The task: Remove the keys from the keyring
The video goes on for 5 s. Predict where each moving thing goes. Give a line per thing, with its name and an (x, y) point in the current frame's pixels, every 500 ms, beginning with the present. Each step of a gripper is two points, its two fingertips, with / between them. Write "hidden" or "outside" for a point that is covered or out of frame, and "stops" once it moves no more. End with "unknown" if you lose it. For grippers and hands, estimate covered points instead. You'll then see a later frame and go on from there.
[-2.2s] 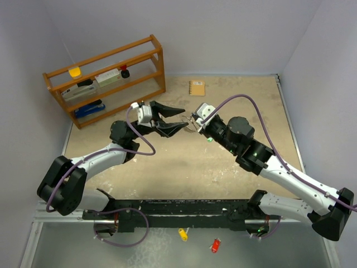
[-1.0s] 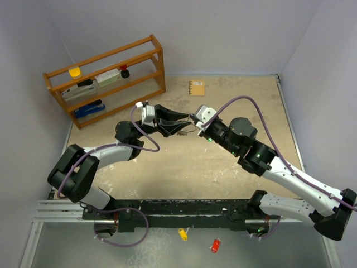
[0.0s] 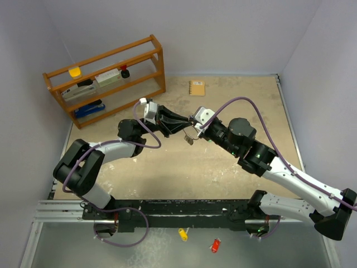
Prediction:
large metal keyring with clips: (191, 131) (192, 130) (189, 127) (190, 123) (187, 117) (186, 121) (186, 125) stops
robot's left gripper: (192, 120)/(192, 123) (193, 121)/(193, 122) (188, 116)/(188, 117) (187, 112)/(188, 113) (185, 108)/(189, 122) (179, 103)/(182, 123) (176, 107)/(178, 126) (183, 108)/(182, 125) (179, 102)/(182, 119) (164, 90)/(172, 109) (181, 105)/(182, 125)
robot's right gripper: (191, 116)/(191, 116) (191, 116)/(191, 116) (192, 114)/(192, 114) (190, 111)/(190, 111) (190, 108)/(190, 108) (189, 110)/(189, 110) stops

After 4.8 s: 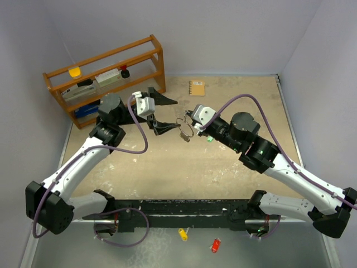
large metal keyring with clips: (185, 127) (185, 128) (185, 127) (184, 122) stops
robot's left gripper: (178, 103)/(180, 124) (183, 102)/(184, 123) (186, 105)/(185, 122) (189, 109)/(186, 122) (189, 108)/(187, 119) (189, 109)/(187, 118) (189, 108)/(186, 120) (188, 105)/(185, 120) (184, 97)/(184, 114) (188, 98)/(186, 113) (190, 107)/(188, 118)
robot's right gripper: (187, 111)/(187, 111) (187, 112)/(187, 112) (186, 112)/(186, 112) (187, 107)/(187, 107) (185, 110)/(185, 110) (185, 109)/(185, 109) (183, 106)/(183, 106) (185, 102)/(185, 102) (187, 101)/(187, 101) (185, 102)/(185, 102) (183, 103)/(183, 103)

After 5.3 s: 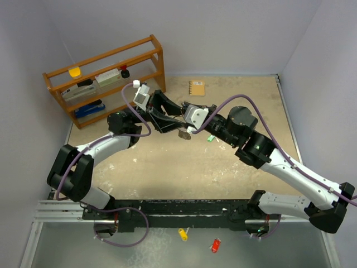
robot's left gripper: (189, 113)/(186, 123) (191, 114)/(189, 120) (191, 112)/(190, 117) (191, 112)/(190, 117) (190, 111)/(189, 115) (190, 108)/(189, 113) stops

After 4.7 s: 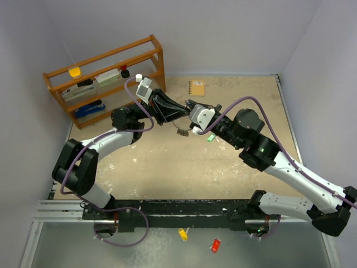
large metal keyring with clips: (182, 120) (183, 117) (181, 114) (180, 112) (179, 110) (173, 98) (165, 84) (166, 110) (169, 134) (174, 133) (174, 133)
robot's left gripper: (190, 110)/(189, 111) (190, 104)/(190, 105) (191, 100)/(192, 101) (190, 100)/(191, 101) (189, 98)/(190, 99) (183, 96)/(183, 96) (162, 70)/(163, 70) (165, 111)/(166, 111) (173, 126)/(174, 126) (176, 121)/(177, 121) (169, 122)/(176, 123)
robot's right gripper: (187, 100)/(187, 100) (189, 99)/(189, 99) (190, 98)/(190, 98) (190, 101)/(190, 101) (187, 102)/(187, 102) (182, 108)/(182, 108) (189, 134)/(189, 134) (208, 117)/(208, 117) (211, 121)/(211, 121) (200, 112)/(200, 112) (197, 117)/(202, 114)

